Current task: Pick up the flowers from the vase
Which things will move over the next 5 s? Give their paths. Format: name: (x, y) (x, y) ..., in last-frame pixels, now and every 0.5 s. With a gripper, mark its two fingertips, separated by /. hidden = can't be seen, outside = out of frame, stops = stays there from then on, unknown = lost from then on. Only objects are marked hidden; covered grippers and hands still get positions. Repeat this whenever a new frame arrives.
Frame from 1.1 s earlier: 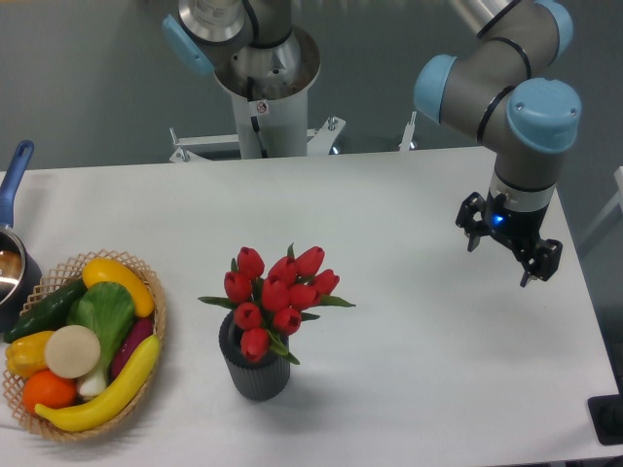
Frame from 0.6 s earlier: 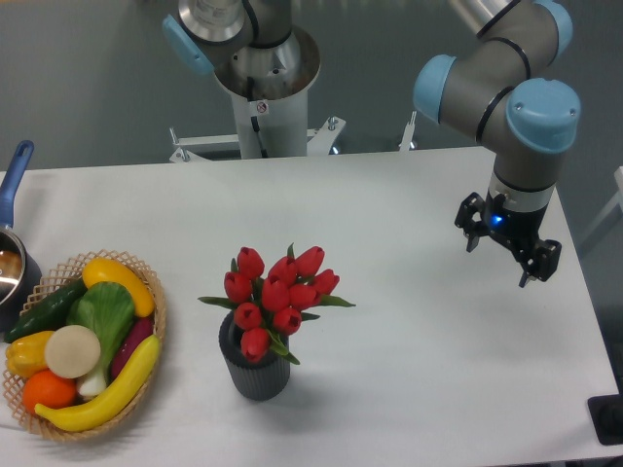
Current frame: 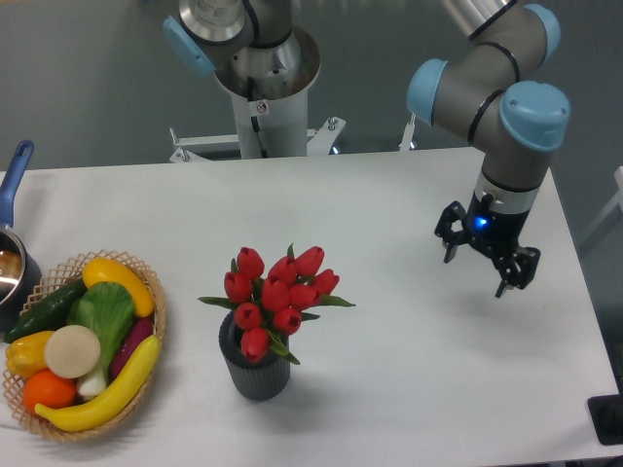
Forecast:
red tulip bouquet: (275, 303) (275, 303) (275, 303) (275, 303) (275, 303) (275, 303) (275, 303) (272, 308) (279, 306) (286, 303) (302, 297)
gripper: (497, 293)/(449, 261) (463, 305)/(415, 274) (417, 310)/(370, 277) (374, 314)/(327, 277) (326, 329)/(283, 285) (308, 339)/(266, 292) (294, 342)/(254, 294) (273, 338)/(251, 310) (264, 328)/(259, 321) (267, 322)/(261, 314) (287, 320)/(280, 312)

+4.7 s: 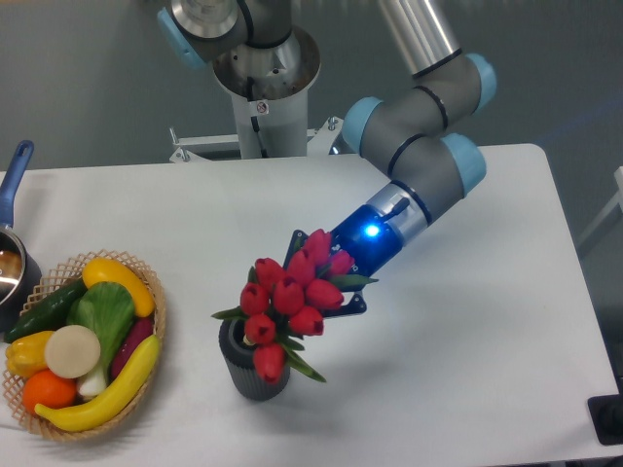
red tulip bouquet: (289, 302) (313, 293) (336, 283) (362, 262) (386, 245) (420, 236) (471, 232) (493, 261) (505, 283) (509, 298) (493, 313)
gripper: (276, 324)/(270, 316) (294, 312)/(287, 304) (312, 306)/(304, 297) (333, 286)/(324, 277) (355, 266)/(346, 256) (375, 259)/(366, 250) (447, 254)/(436, 246) (475, 289)/(463, 284) (495, 299)/(484, 295) (506, 298)/(497, 295) (498, 304)/(490, 302)

